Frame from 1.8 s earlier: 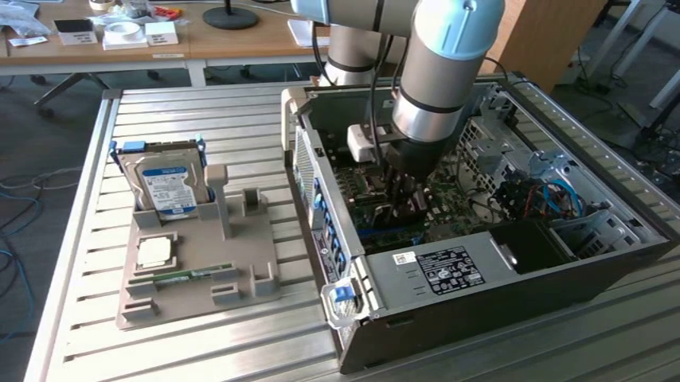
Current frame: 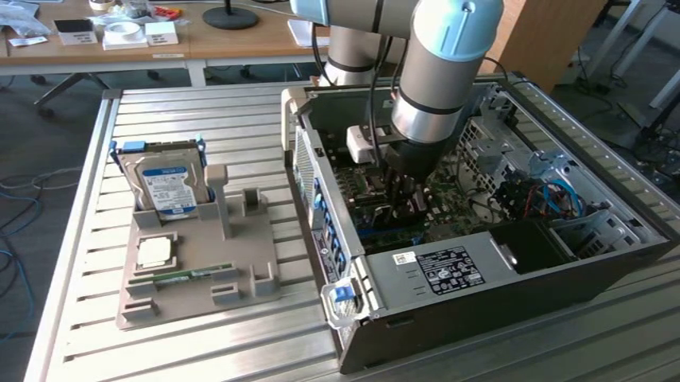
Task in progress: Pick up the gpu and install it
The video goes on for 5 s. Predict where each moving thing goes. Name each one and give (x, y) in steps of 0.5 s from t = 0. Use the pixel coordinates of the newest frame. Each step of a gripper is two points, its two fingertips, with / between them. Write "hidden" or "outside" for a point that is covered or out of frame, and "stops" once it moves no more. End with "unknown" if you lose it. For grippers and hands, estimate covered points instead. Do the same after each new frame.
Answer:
gripper: (388, 212)/(392, 220) (387, 211)/(392, 221) (386, 206)/(394, 225) (387, 205)/(395, 223) (388, 200)/(397, 218) (391, 192)/(399, 210) (393, 185)/(402, 204) (394, 181)/(403, 200) stops

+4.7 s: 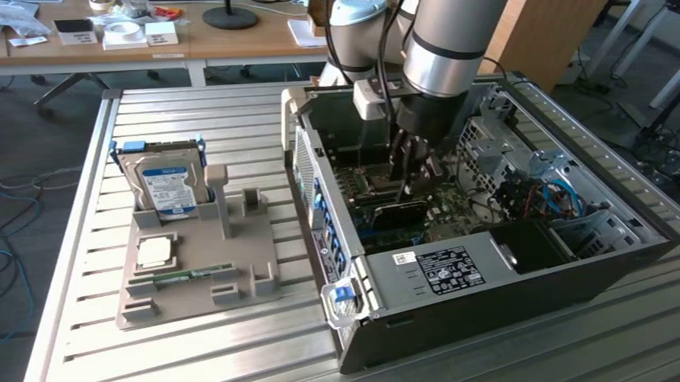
gripper: (395, 180)/(404, 198) (395, 178)/(404, 197) (396, 176)/(405, 195) (396, 174)/(406, 193) (397, 172)/(406, 191) (398, 170)/(407, 189) (398, 169)/(407, 187) stops

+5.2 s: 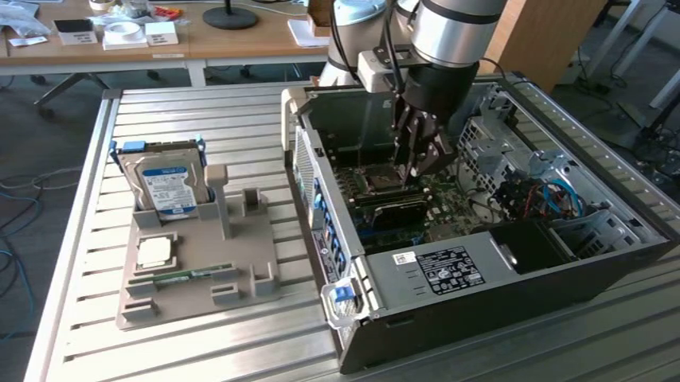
gripper: (399, 164)/(409, 182) (399, 164)/(409, 182) (399, 164)/(409, 182) (400, 165)/(408, 181) (403, 171)/(405, 176) (404, 173)/(404, 173) (403, 175)/(404, 175) (402, 179)/(402, 179) (401, 183)/(401, 184) (399, 188)/(399, 188) (398, 190)/(398, 190)

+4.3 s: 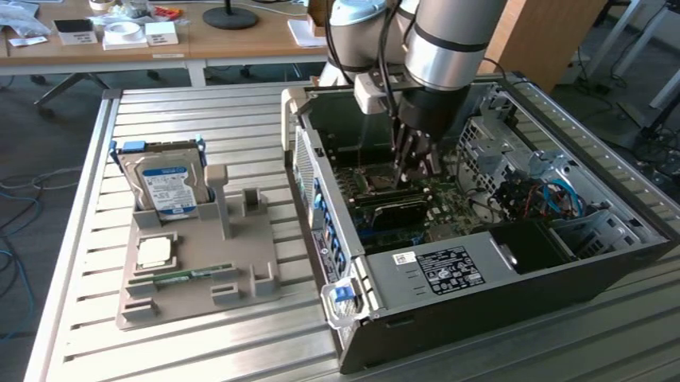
gripper: (400, 186)/(400, 186) (398, 190)/(399, 190) (398, 190)/(398, 190) (396, 189)/(396, 189) (395, 192)/(395, 192) (393, 194)/(393, 195) (393, 194)/(393, 195) stops

